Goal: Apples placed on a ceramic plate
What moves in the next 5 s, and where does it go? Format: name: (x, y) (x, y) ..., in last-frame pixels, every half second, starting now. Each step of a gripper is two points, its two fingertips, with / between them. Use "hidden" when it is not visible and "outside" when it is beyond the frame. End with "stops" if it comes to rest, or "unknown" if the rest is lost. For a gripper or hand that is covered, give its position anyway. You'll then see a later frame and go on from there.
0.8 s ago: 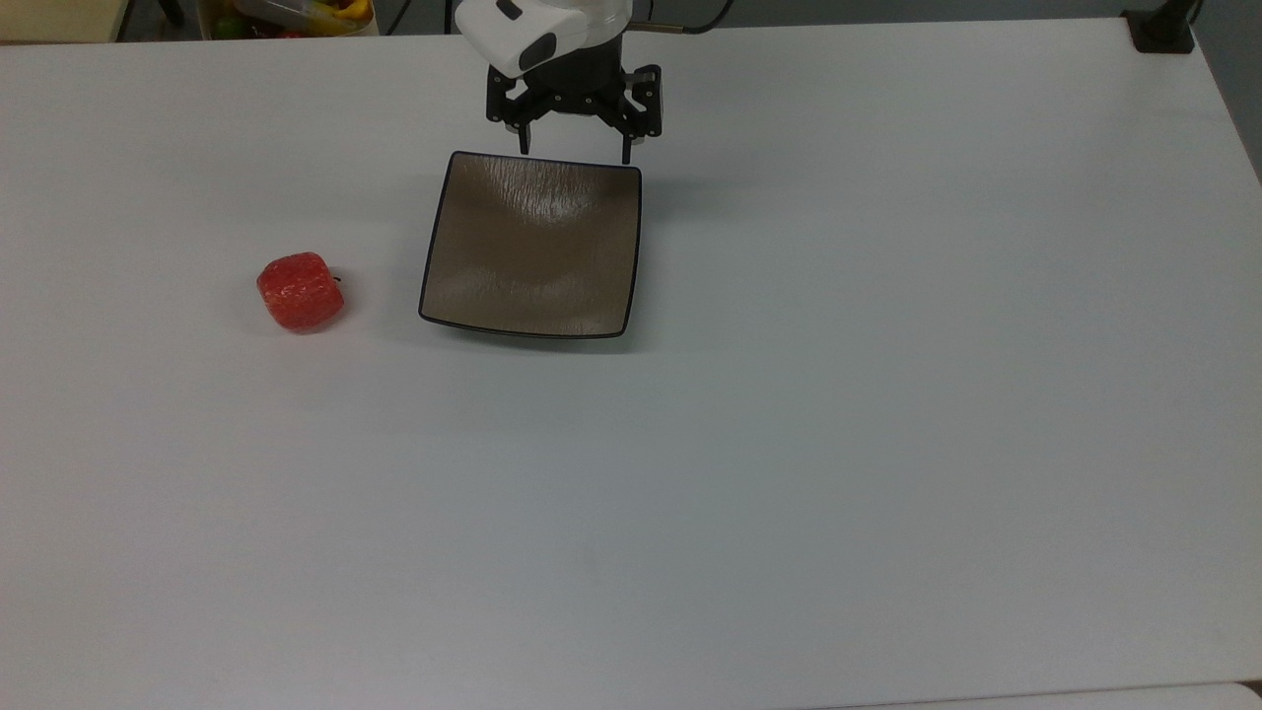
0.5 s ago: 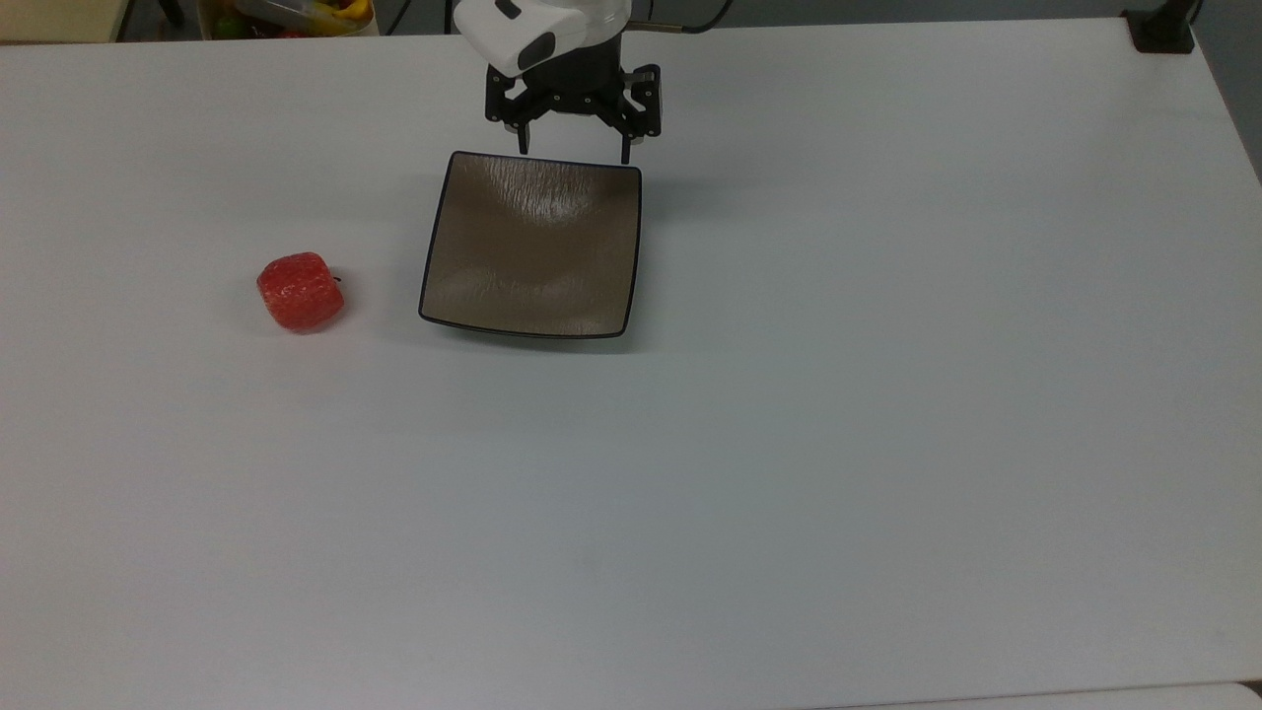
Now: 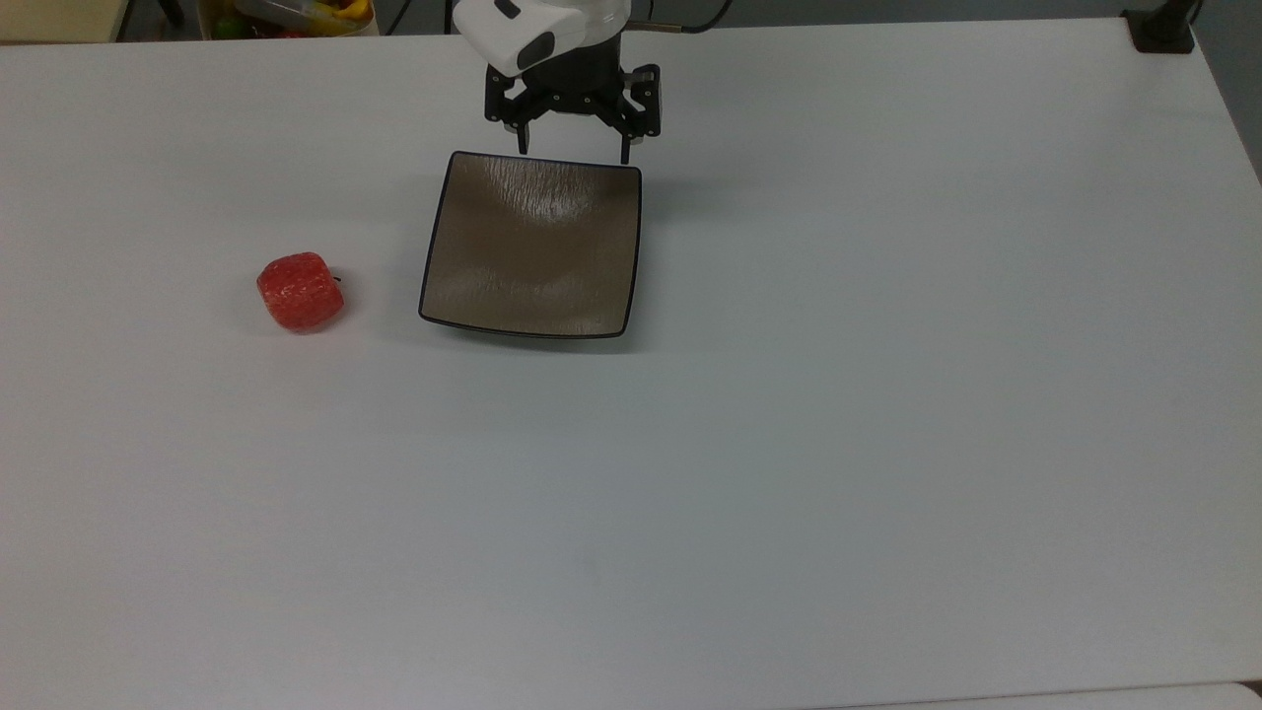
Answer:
red apple: (300, 292) (300, 292) (300, 292) (300, 292) (300, 292) (300, 292) (293, 290) (277, 286) (318, 266) (439, 235) (513, 224)
gripper: (528, 146)/(619, 154) (465, 152)/(557, 166) (334, 158)/(415, 193) (309, 205)/(357, 259) (295, 237)/(332, 294) (278, 243)/(313, 301) (279, 266)/(313, 314) (272, 272)/(302, 316) (278, 256)/(313, 298) (424, 212)/(475, 248) (504, 204)/(559, 235)

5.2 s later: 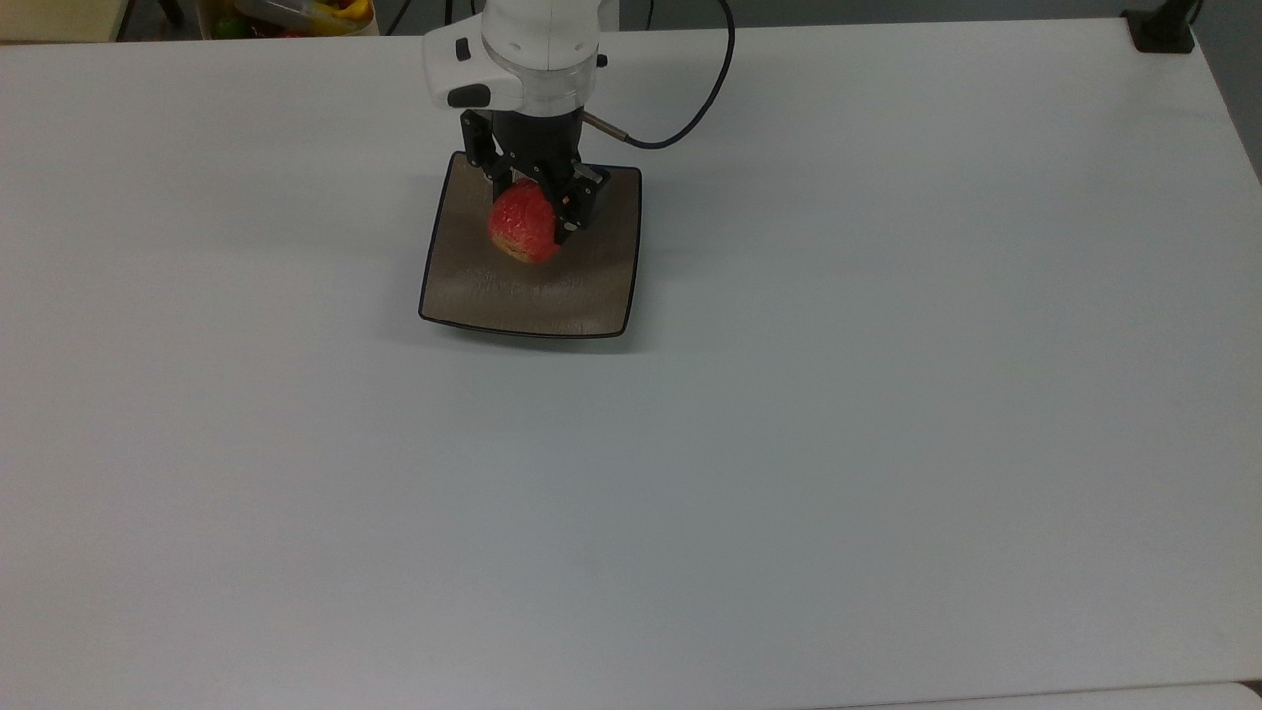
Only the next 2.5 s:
gripper: (504, 204)/(560, 235) (504, 194)/(579, 234) (500, 192)/(579, 227) (489, 156)/(580, 167) (458, 126)/(553, 130) (457, 121)/(553, 123)

